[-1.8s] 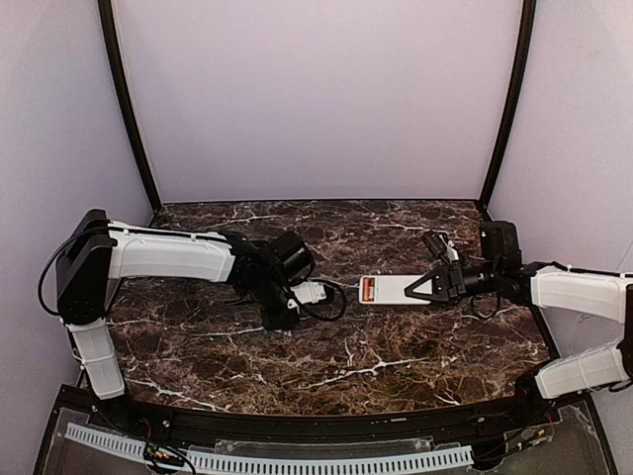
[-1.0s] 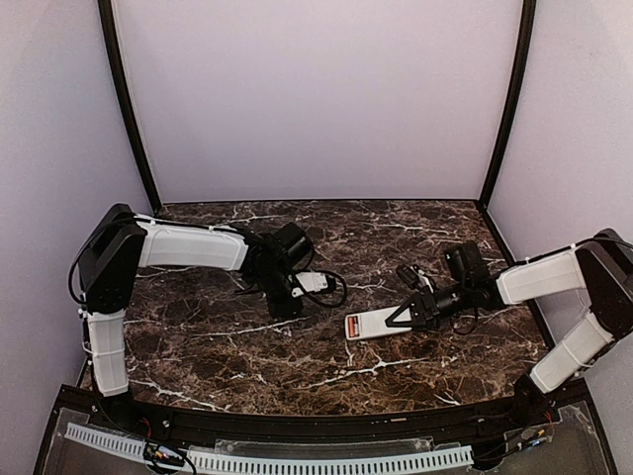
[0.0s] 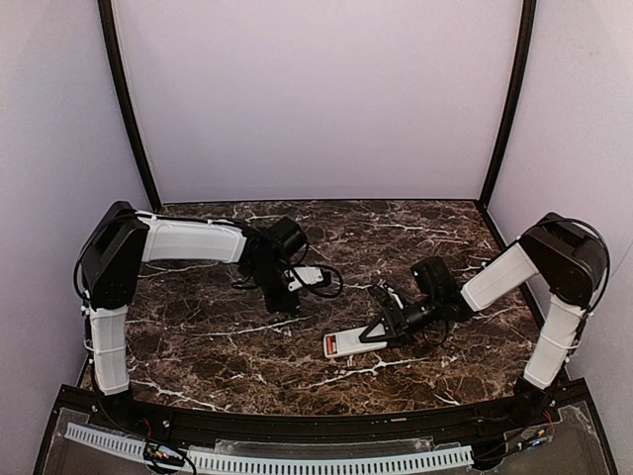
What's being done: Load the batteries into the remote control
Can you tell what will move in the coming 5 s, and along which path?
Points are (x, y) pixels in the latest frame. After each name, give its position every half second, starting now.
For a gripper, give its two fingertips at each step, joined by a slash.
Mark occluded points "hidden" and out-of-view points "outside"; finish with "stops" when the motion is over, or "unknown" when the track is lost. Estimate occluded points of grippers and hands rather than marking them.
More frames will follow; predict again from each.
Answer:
white battery cover: hidden hidden hidden (308, 284) (317, 320) (322, 324) (325, 321) (329, 318) (346, 317) (353, 321) (347, 325)
robot's left gripper: (293, 309)/(293, 310) (298, 282)/(298, 283) (299, 276)/(299, 276) (305, 276)/(305, 277) (309, 323)/(309, 323) (313, 326)/(312, 326) (315, 322)/(315, 322) (330, 310)/(301, 326) (291, 230)/(280, 290) (320, 293)/(310, 346) (340, 312)/(331, 355)
robot's right gripper: (361, 339)/(366, 345) (361, 332)/(381, 340) (380, 335)/(406, 333) (397, 288)/(403, 264) (393, 291)/(370, 252) (351, 331)/(333, 298) (336, 332)/(326, 315) (330, 325)/(328, 322) (354, 311)/(353, 309) (350, 323)/(350, 323) (348, 325)/(348, 325)

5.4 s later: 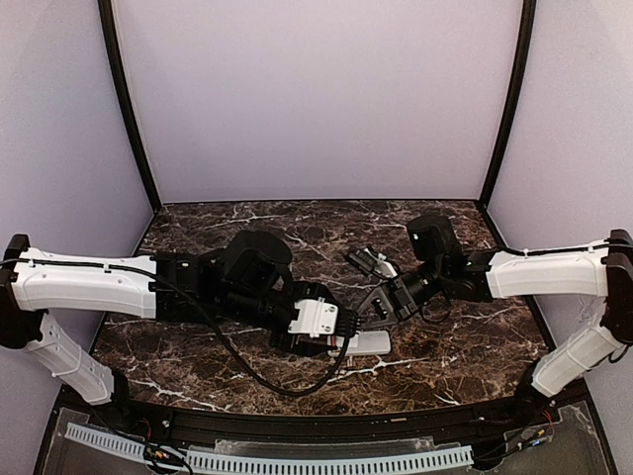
robot's left gripper: (344, 311)/(336, 348) (347, 318)/(341, 348) (335, 320)/(333, 348) (327, 333)/(328, 356) (330, 335)/(332, 356) stops
robot's right gripper: (348, 327)/(348, 327) (348, 327)/(348, 327) (367, 307)/(367, 311) (374, 318)/(376, 321) (373, 326)/(375, 329) (372, 331)/(373, 333) (367, 334)/(369, 335) (364, 335)/(365, 337) (362, 337)/(363, 338) (358, 339)/(360, 340) (359, 341)/(360, 342)

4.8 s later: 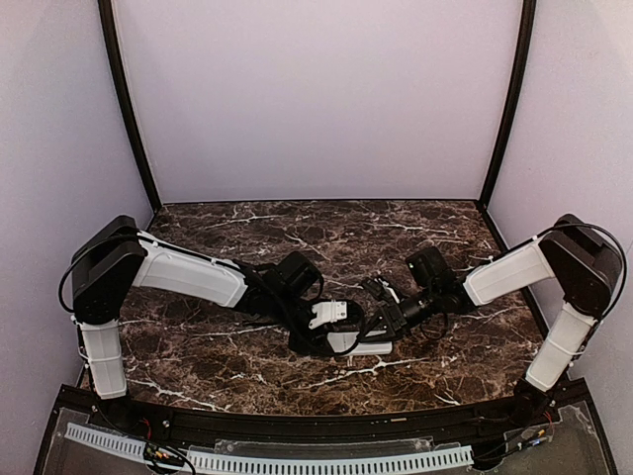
robot's right gripper: (358, 339)/(360, 340) (360, 346)/(362, 346) (361, 349)/(362, 349) (360, 349)/(361, 350) (360, 349)/(360, 349) (360, 350)/(361, 350) (360, 344)/(363, 345) (383, 329)/(390, 332) (388, 345)/(397, 347) (384, 342)/(392, 343) (384, 342)/(391, 343)

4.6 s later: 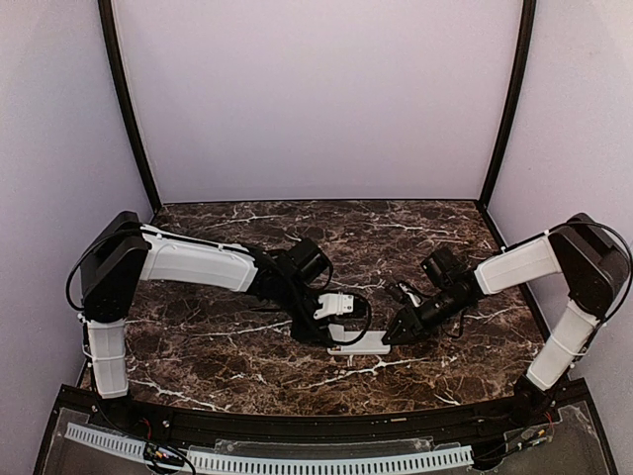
robot's left gripper: (334, 327)/(332, 346) (331, 330)/(330, 349) (330, 331)/(329, 350) (331, 333)/(330, 351) (332, 331)/(330, 349) (332, 332)/(331, 350) (333, 332)/(330, 350) (332, 334)/(329, 355) (332, 331)/(328, 359) (311, 315)/(315, 351) (297, 299)/(317, 314)

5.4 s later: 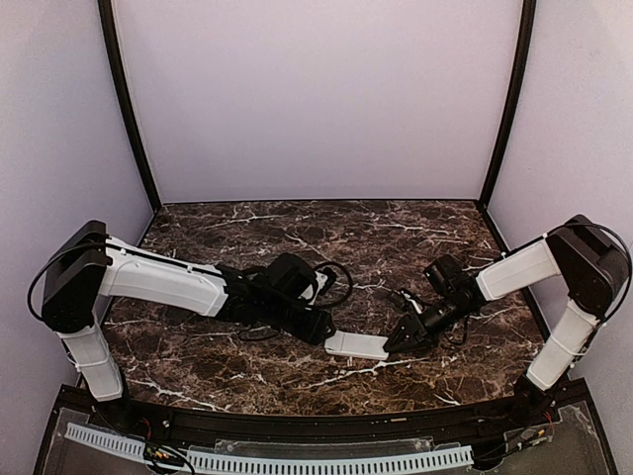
robot's left gripper: (316, 322)/(333, 330) (319, 327)/(332, 332) (323, 332)/(333, 336) (326, 337)/(334, 340) (329, 337)/(335, 340) (331, 339)/(338, 341) (330, 340)/(337, 343) (314, 347)/(327, 352) (315, 338)/(330, 343) (328, 348)/(339, 352) (312, 331)/(340, 350)
robot's right gripper: (385, 349)/(392, 351) (386, 350)/(392, 352) (386, 350)/(392, 352) (386, 350)/(391, 352) (386, 353)/(390, 355) (386, 357)/(390, 359) (387, 358)/(390, 360) (387, 340)/(392, 343) (390, 342)/(396, 345) (385, 345)/(390, 348) (384, 327)/(392, 332)

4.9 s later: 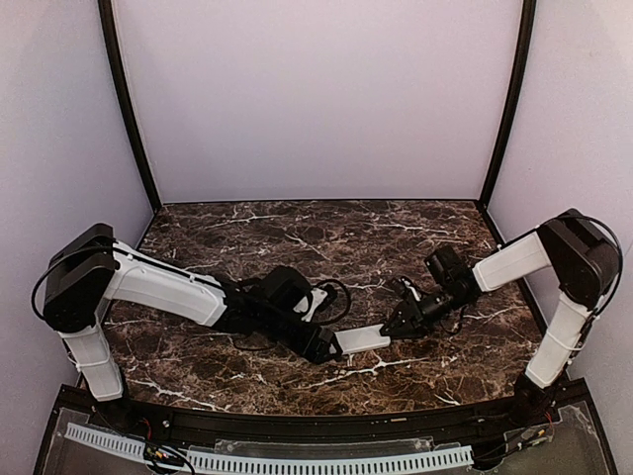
white remote control: (360, 339) (360, 339) (360, 339) (359, 339) (364, 304) (372, 272) (374, 265) (374, 264) (375, 266) (378, 277) (379, 281)
white battery cover: (339, 343) hidden hidden (337, 343) (342, 317) (349, 296) (352, 292) (353, 292) (355, 293) hidden hidden
robot's left gripper: (314, 339)/(340, 353) (335, 314)/(354, 347) (347, 327)/(357, 361) (358, 332)/(364, 351) (359, 313)/(365, 330) (376, 264)/(375, 282) (379, 258)/(377, 275) (378, 256)/(378, 272) (374, 253)/(377, 273) (350, 240)/(363, 261) (363, 266)/(376, 282)
robot's right gripper: (382, 332)/(389, 336) (397, 298)/(409, 302) (431, 250)/(454, 251) (437, 256)/(458, 255) (430, 260)/(443, 252) (420, 255)/(411, 233) (397, 253)/(389, 233) (387, 248)/(384, 235) (384, 246)/(384, 236) (377, 254)/(390, 253) (377, 259)/(392, 262)

